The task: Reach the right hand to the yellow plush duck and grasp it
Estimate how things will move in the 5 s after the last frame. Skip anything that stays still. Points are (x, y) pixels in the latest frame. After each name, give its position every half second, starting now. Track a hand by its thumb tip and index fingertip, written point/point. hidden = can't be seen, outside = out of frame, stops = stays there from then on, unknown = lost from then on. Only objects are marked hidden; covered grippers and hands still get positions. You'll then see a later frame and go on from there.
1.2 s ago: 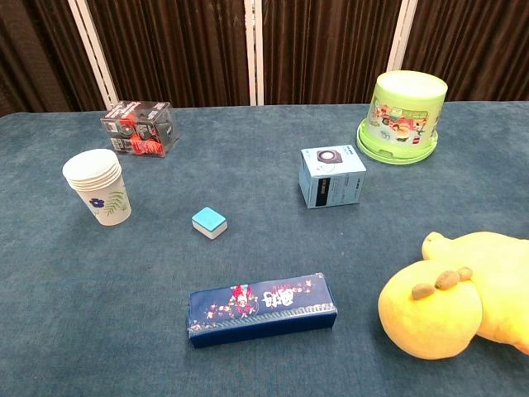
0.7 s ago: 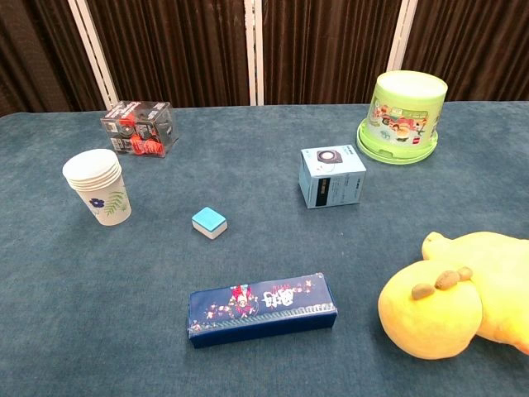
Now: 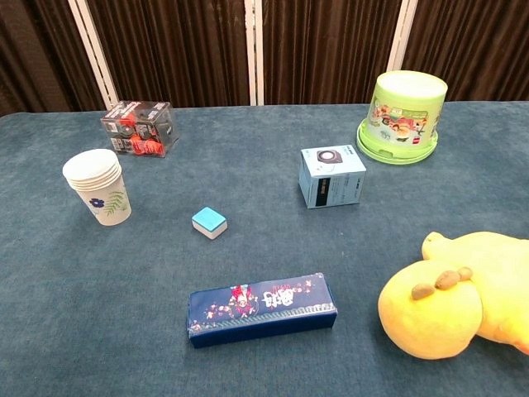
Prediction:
yellow plush duck: (466, 294) (466, 294) (466, 294) (466, 294) (466, 294) (466, 290) (469, 279) (475, 278) (475, 293) (477, 285) (482, 266)
right robot hand: outside outside (527, 240)/(488, 187) (524, 257)/(459, 206) (496, 279)/(413, 232) (468, 284)/(392, 240) (485, 268)/(409, 229) (497, 266)/(421, 226) (485, 290)/(408, 245) (489, 279)/(411, 233) (510, 252)/(434, 210)

